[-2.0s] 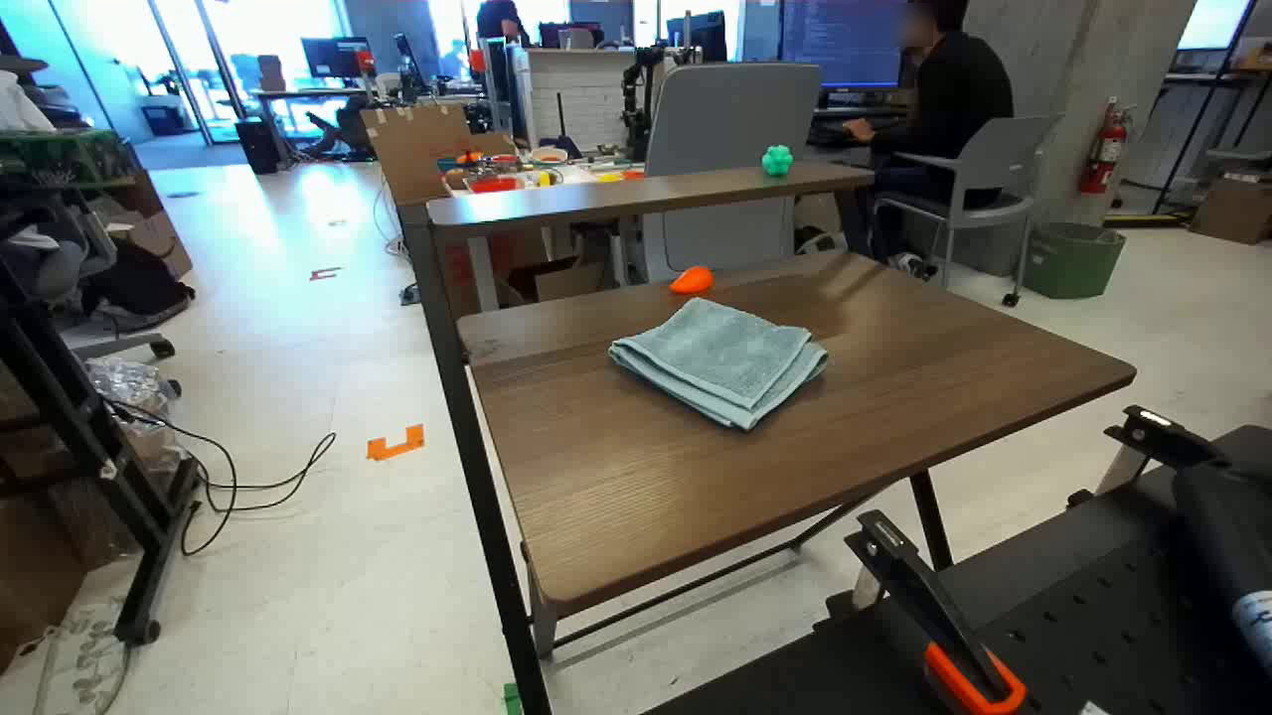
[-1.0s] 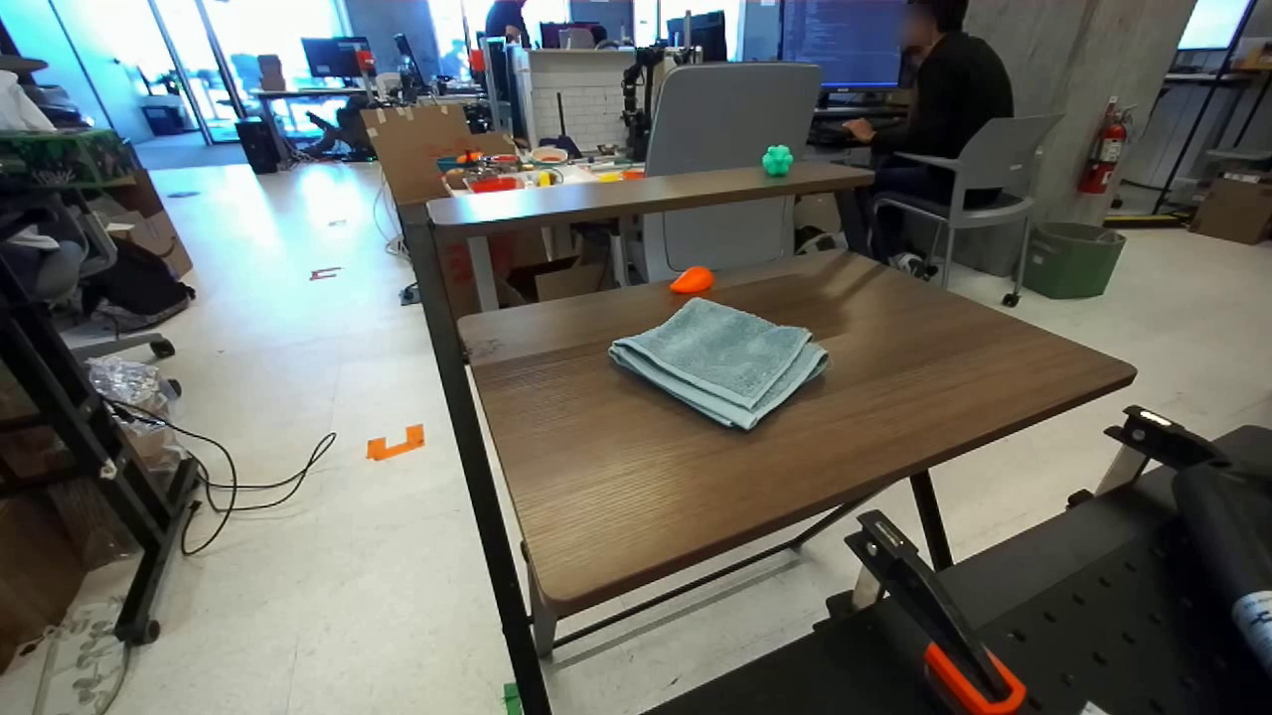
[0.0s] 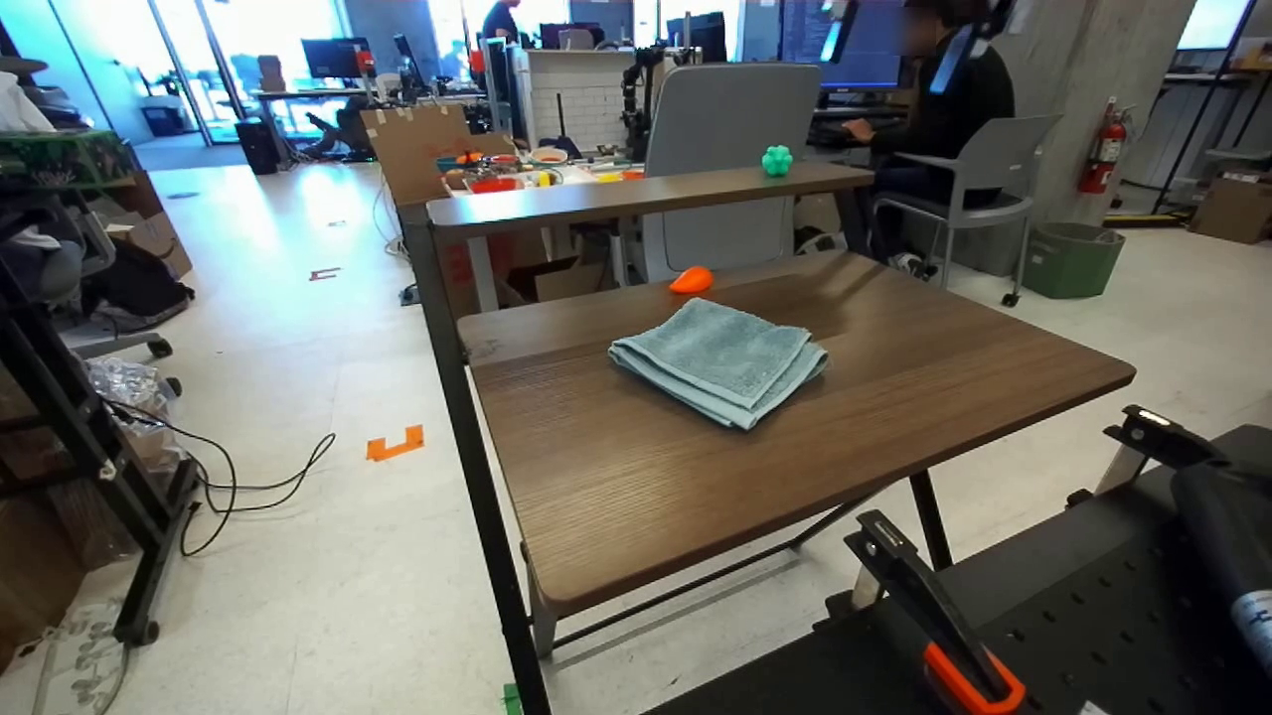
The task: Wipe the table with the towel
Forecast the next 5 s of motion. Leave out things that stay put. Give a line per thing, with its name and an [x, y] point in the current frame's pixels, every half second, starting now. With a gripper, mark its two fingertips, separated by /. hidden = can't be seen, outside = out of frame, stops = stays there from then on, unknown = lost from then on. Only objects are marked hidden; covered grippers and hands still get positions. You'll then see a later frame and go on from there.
light blue folded towel: [719, 362] [719, 362] [719, 362] [719, 362] [719, 362] [719, 362] [715, 363] [731, 349] [749, 334] [736, 350] [708, 362]
gripper: [940, 91]/[837, 65] [868, 201]/[771, 187] [859, 229]/[763, 215] [799, 280]/[715, 266] [789, 289]/[706, 273] [792, 342]/[711, 330] [780, 360]/[701, 351] [796, 346]/[722, 333] [811, 340]/[739, 324] [802, 350]/[726, 339] [743, 383]/[659, 381]

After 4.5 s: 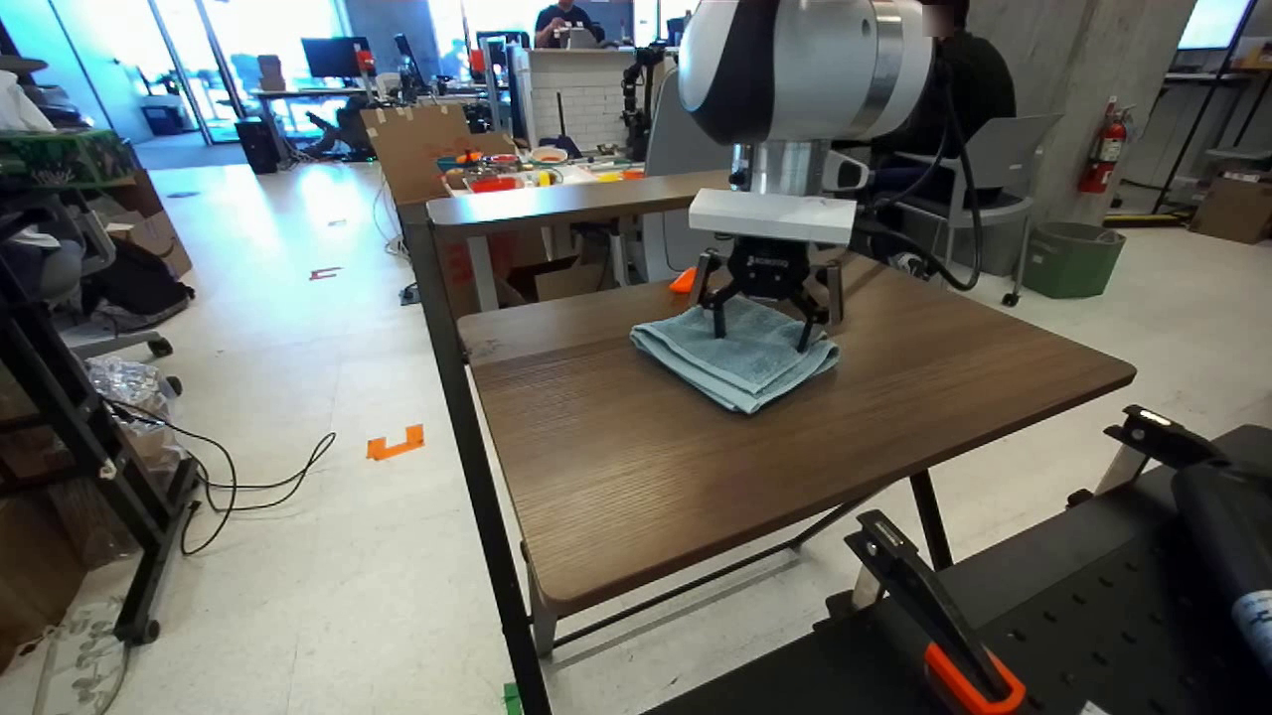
light blue folded towel: [735, 352] [706, 363] [678, 374] [649, 370] [620, 363] [589, 354] [607, 334] [621, 358] [603, 416] [623, 420] [649, 407]
gripper: [799, 353]/[723, 342] [741, 383]/[657, 382] [742, 366]/[662, 366] [756, 341]/[684, 332] [736, 342]/[665, 330] [631, 357]/[555, 349] [677, 330]/[609, 319] [666, 344]/[594, 336] [658, 394]/[567, 405] [781, 386]/[690, 395] [810, 364]/[721, 363]

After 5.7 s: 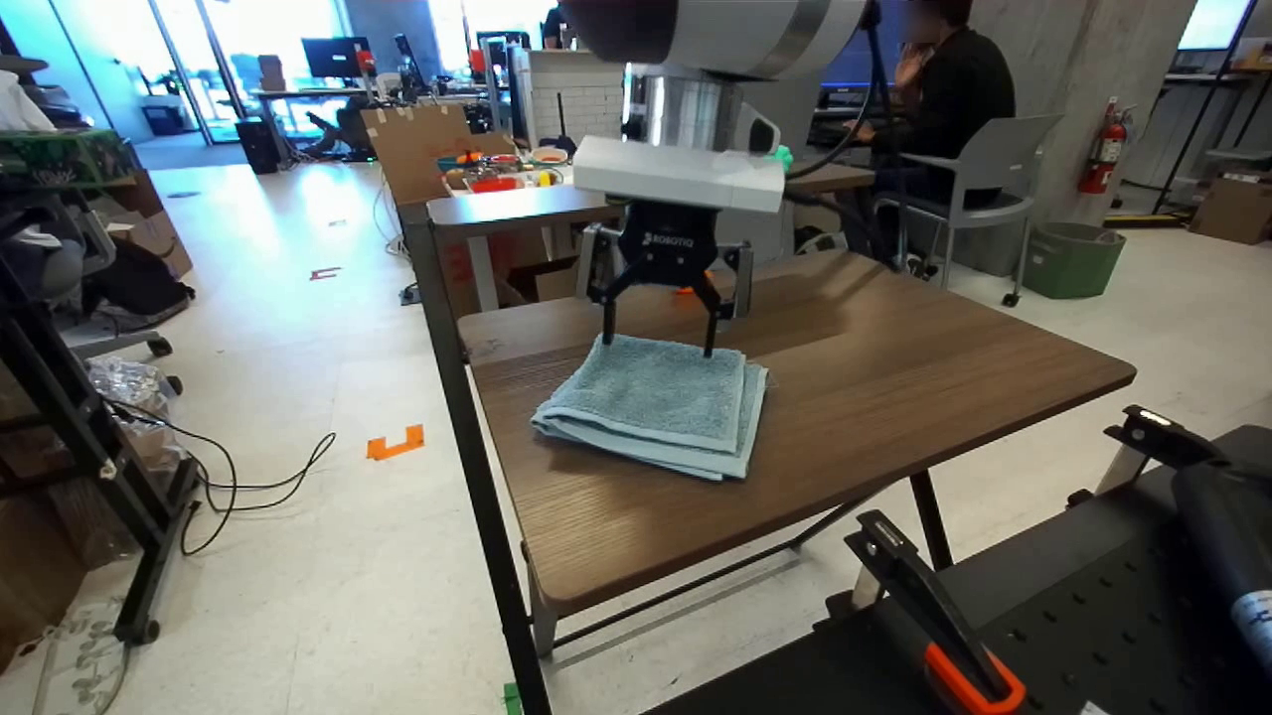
light blue folded towel: [656, 403] [656, 409] [702, 395] [728, 384] [750, 373] [837, 336] [859, 308] [855, 285] [823, 275] [763, 286] [804, 317]
orange toy carrot: [692, 282] hidden hidden [692, 282] [692, 282] [692, 282] [692, 282] [692, 282] [692, 282] [677, 284] [655, 287]
gripper: [704, 352]/[614, 342] [696, 421]/[607, 415] [736, 406]/[652, 394] [763, 395]/[682, 382] [775, 388]/[697, 372] [863, 361]/[798, 341] [894, 338]/[847, 312] [856, 316]/[827, 284] [828, 302]/[809, 267] [768, 312]/[741, 275] [795, 339]/[749, 303]

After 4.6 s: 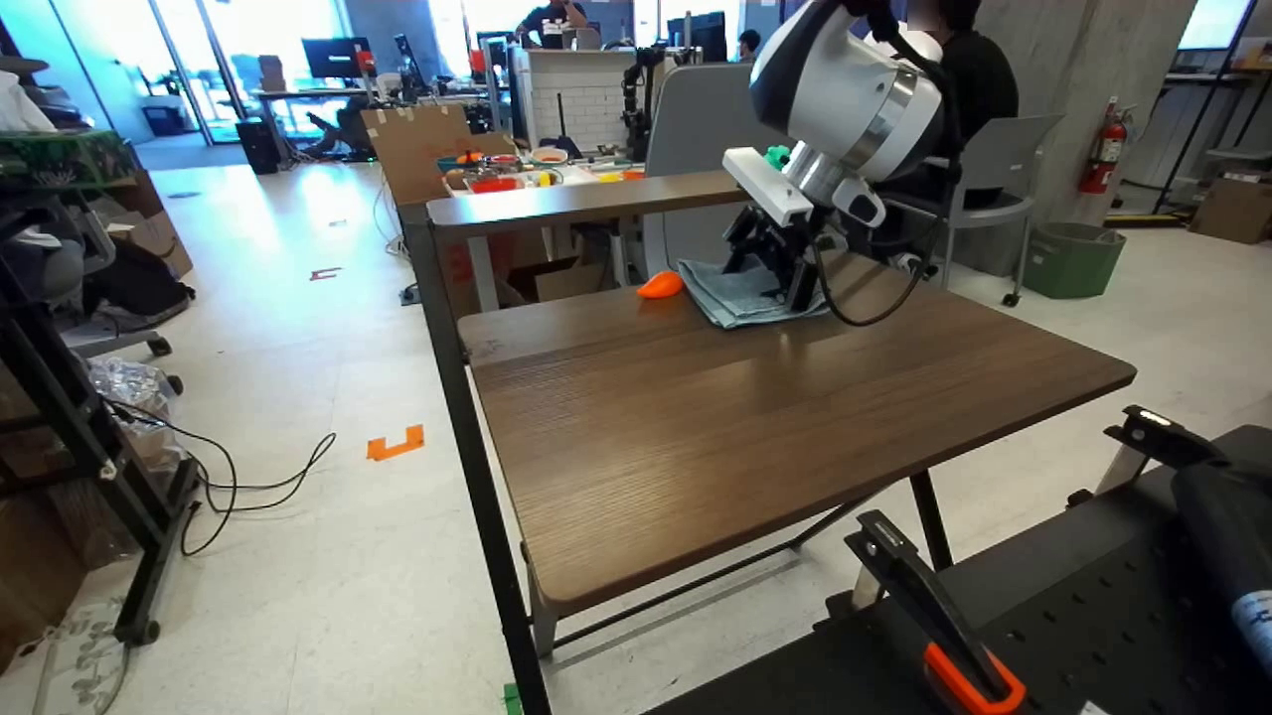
light blue folded towel: [751, 292] [817, 323] [897, 361] [949, 379] [963, 350] [980, 331] [948, 342] [862, 363] [836, 344] [840, 323] [773, 356]
gripper: [759, 320]/[728, 282] [814, 343]/[765, 308] [932, 375]/[851, 347] [990, 393]/[893, 375] [974, 370]/[905, 349] [998, 354]/[946, 331] [1001, 372]/[931, 351] [894, 393]/[819, 370] [845, 371]/[782, 343] [862, 346]/[812, 315] [772, 375]/[709, 348]

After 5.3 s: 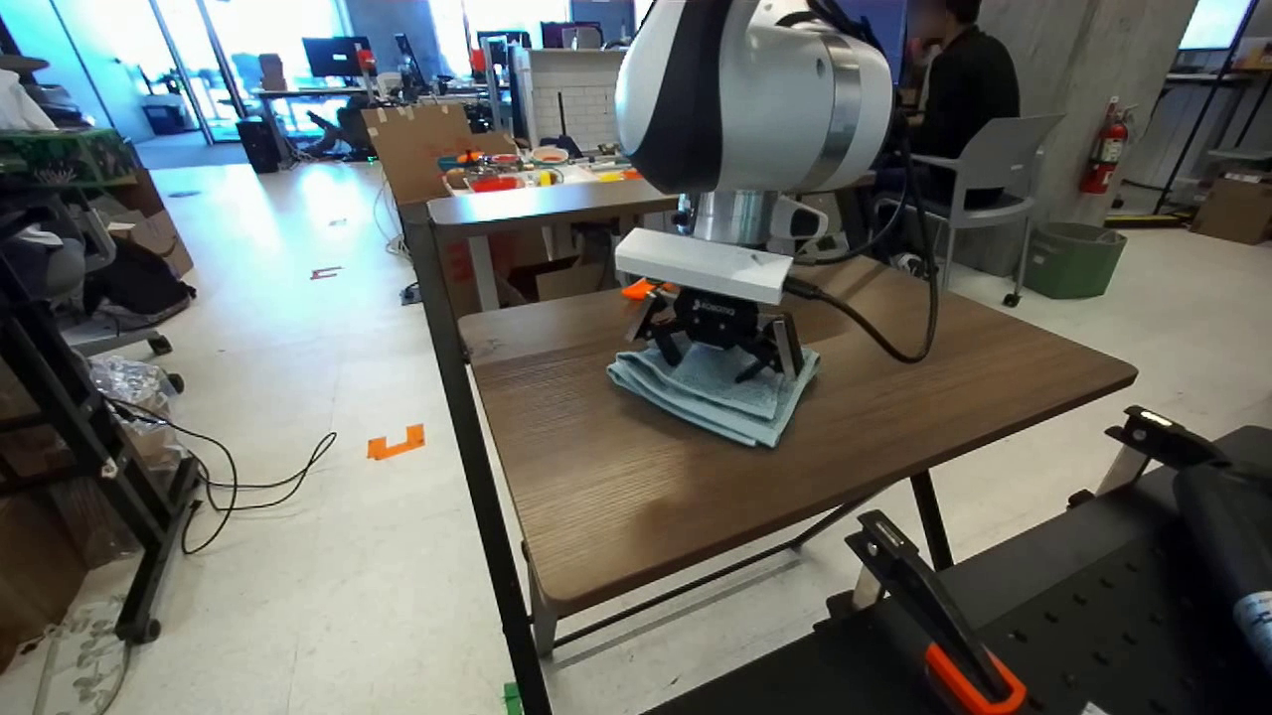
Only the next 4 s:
light blue folded towel: [718, 385] [692, 412] [638, 371] [658, 375] [678, 379] [794, 395] [896, 384] [921, 358] [924, 342]
gripper: [745, 406]/[668, 386] [728, 434]/[640, 423] [671, 386]/[596, 369] [681, 349]/[616, 328] [709, 390]/[629, 383] [827, 406]/[736, 408] [926, 399]/[838, 388] [953, 380]/[874, 357] [951, 308]/[881, 269]

